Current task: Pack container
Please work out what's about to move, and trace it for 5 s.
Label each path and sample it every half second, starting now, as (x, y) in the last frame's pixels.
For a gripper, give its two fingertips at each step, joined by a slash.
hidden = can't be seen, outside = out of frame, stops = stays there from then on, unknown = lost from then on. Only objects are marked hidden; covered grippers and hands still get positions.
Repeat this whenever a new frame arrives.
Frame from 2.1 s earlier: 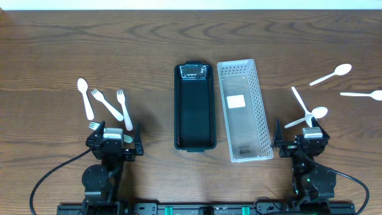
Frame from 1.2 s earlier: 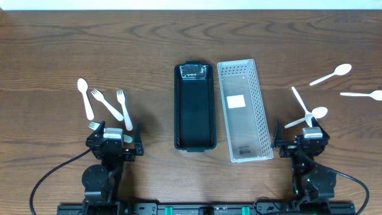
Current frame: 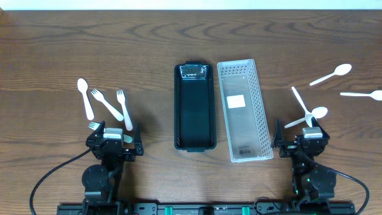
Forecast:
white perforated basket: (245, 110) (245, 110) (245, 110) (245, 110) (243, 111) (241, 111) (239, 111) (235, 111) stops
robot's left gripper: (105, 122)/(137, 125) (106, 130)/(137, 130) (99, 121)/(132, 119) (109, 122)/(141, 120) stops
robot's right gripper: (278, 120)/(311, 119) (276, 120)/(306, 121) (293, 104)/(326, 110) (298, 109)/(311, 112) (283, 125)/(295, 127) (266, 129)/(277, 129) (257, 123)/(267, 123) (259, 119)/(274, 119) (304, 77)/(339, 75) (299, 91)/(326, 85) (293, 98)/(316, 94)

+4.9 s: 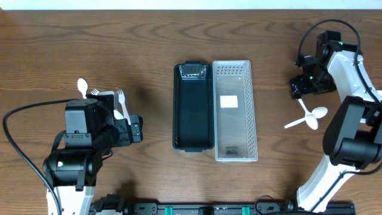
white plastic spoon: (305, 109) (305, 109) (305, 109) (305, 109) (303, 110) (297, 109) (274, 100) (251, 91) (235, 102) (232, 106) (232, 106)
robot's right gripper: (293, 97)/(317, 93) (290, 104)/(312, 100) (289, 108)/(310, 104) (294, 107)/(305, 106) (298, 106)/(302, 106) (300, 105)/(301, 105) (293, 63)/(294, 63) (250, 72)/(250, 72) (231, 94)/(234, 94) (231, 90)/(239, 90) (318, 30)/(342, 49)

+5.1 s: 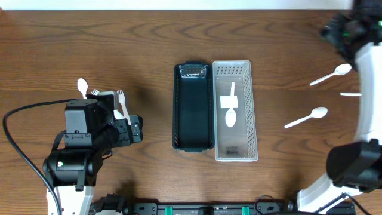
white plastic spoon: (364, 95) (364, 95) (364, 95) (364, 95) (364, 95) (364, 97) (365, 101) (366, 106) (364, 99) (337, 73) (266, 75)
robot's right gripper: (340, 38)/(363, 64) (373, 79)/outside (367, 80)/(377, 106) (373, 88)/(380, 113) (377, 89)/outside (369, 94)/(374, 119) (369, 102)/(372, 113) (370, 107)/(370, 108) (369, 106)/(369, 107) (334, 50)/(334, 51) (258, 68)/(259, 68)

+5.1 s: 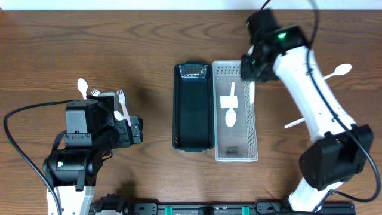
white plastic spoon: (252, 76) (239, 93) (226, 110) (224, 113) stops
white plastic spoon: (332, 74) (332, 74) (332, 74) (332, 74) (332, 74) (332, 74) (332, 75) (332, 75) (333, 77) (334, 80) (335, 82)
robot's right gripper: (251, 78)/(252, 78) (232, 102)/(238, 102) (234, 82)/(245, 82) (340, 32)/(362, 56) (332, 64)/(346, 87) (330, 66)/(342, 88) (331, 68)/(343, 90) (333, 72)/(342, 88) (334, 76)/(339, 86) (336, 81)/(337, 83) (336, 83)/(336, 83)

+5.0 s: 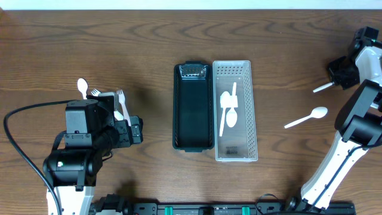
white plastic spoon: (335, 82) (302, 78) (253, 74) (234, 94) (237, 110) (240, 113) stops
white plastic spoon: (307, 117) (307, 117) (307, 117) (307, 117) (307, 117) (307, 117) (307, 117) (307, 117) (307, 117) (307, 117) (299, 107)
robot's right gripper: (336, 83)/(336, 83) (314, 44)/(314, 44) (243, 66)/(243, 66) (234, 106)/(234, 106) (227, 101)/(238, 101) (274, 58)/(303, 73) (309, 86)/(328, 108) (301, 101)/(318, 123) (299, 107)/(314, 125) (305, 115)/(307, 118) (303, 110)/(303, 110)

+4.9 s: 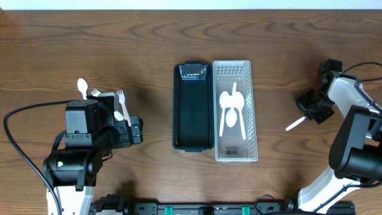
white plastic spoon: (306, 116) (272, 67) (237, 81) (228, 90) (228, 97) (227, 103) stops
robot's left gripper: (110, 124)/(141, 122) (110, 124)/(141, 122) (110, 124)/(141, 122) (110, 124)/(141, 122) (100, 109)/(133, 104) (94, 89)/(122, 79) (104, 99)/(130, 90) (107, 101)/(132, 92) (110, 98)/(134, 90) (112, 103)/(136, 95) (117, 102)/(131, 97)
robot's right gripper: (306, 116)/(306, 116) (269, 68)/(269, 68) (231, 94)/(232, 94) (227, 96)/(237, 96) (297, 64)/(317, 70) (302, 76)/(323, 81) stops

